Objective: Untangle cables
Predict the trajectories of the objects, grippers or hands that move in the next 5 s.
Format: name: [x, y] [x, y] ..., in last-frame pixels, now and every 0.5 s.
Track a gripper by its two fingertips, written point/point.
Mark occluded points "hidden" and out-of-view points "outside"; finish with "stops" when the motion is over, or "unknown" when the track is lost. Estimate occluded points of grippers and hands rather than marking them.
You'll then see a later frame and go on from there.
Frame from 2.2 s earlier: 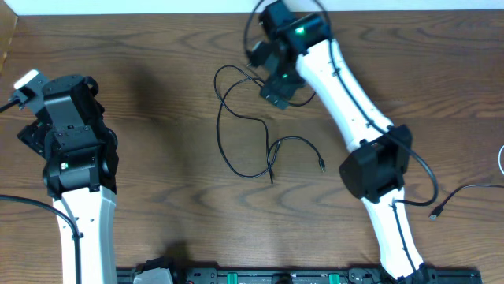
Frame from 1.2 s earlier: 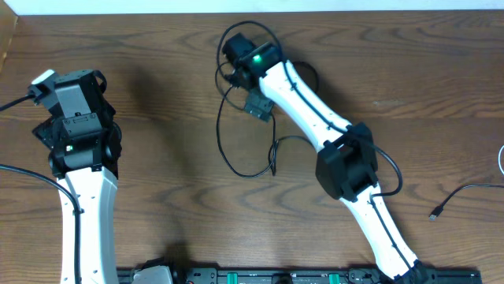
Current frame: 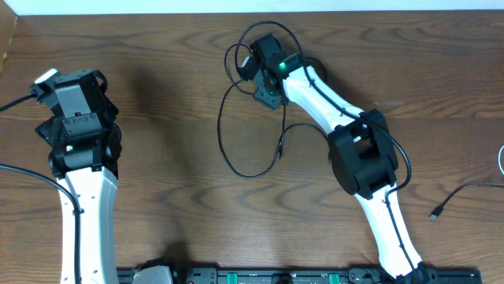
black USB cable: [268, 108] [269, 110] [271, 110] [266, 116] [263, 120] [260, 122] [258, 125] [257, 125] [257, 126] [255, 128] [265, 123]
robot's right gripper: [266, 98]/[275, 82] [266, 97]/[275, 84] [268, 96]/[277, 84] [261, 103]/[271, 91] [252, 99]/[263, 86] [257, 91]/[257, 91] [247, 103]/[267, 78] [252, 100]/[270, 79] [245, 102]/[263, 81] [254, 97]/[254, 97] [267, 102]/[267, 102]

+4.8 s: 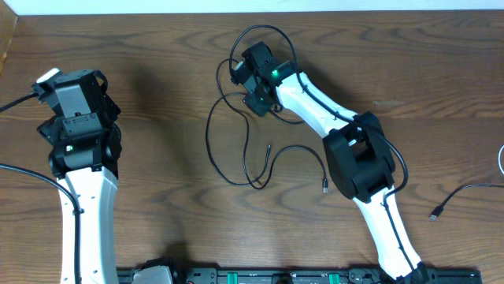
black USB cable: [254, 132] [283, 109] [389, 69] [474, 112] [492, 117] [489, 119] [488, 114] [480, 112] stops
robot's left gripper: [53, 124]/[88, 100] [53, 125]/[88, 100] [55, 124]/[90, 99] [55, 124]/[90, 99] [55, 123]/[90, 99] [55, 123]/[90, 99] [55, 123]/[90, 99] [55, 123]/[90, 99] [54, 122]/[89, 97] [12, 139]/[51, 103] outside/[19, 163]
robot's right gripper: [257, 100]/[257, 100] [310, 47]/[310, 47] outside outside outside outside outside outside outside outside outside

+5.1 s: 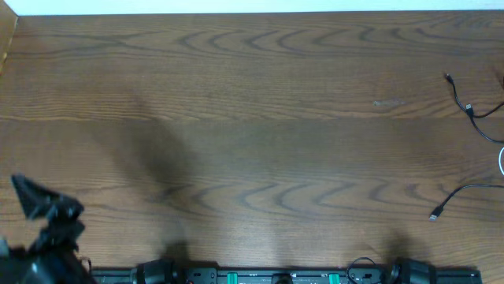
robot's left gripper: outside/[16, 178] outside/[15, 258] outside/[20, 262] stops
robot's right gripper: outside outside [496, 238]/outside [422, 177]/[469, 189] [383, 160]/[421, 156] [359, 172]/[395, 158] [356, 175]/[393, 161] [347, 181]/[381, 165] [337, 187]/[372, 160] [333, 190]/[367, 162] [376, 163]/[422, 156]

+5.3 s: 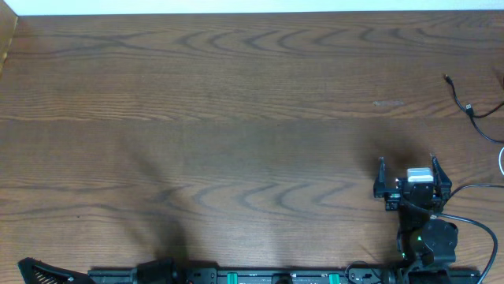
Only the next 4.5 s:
robot's left gripper: outside/[23, 260] outside/[23, 261] outside/[23, 260] [17, 272]/[55, 236] [113, 153]/[151, 148] [148, 155]/[182, 154] [146, 162]/[180, 158] stops

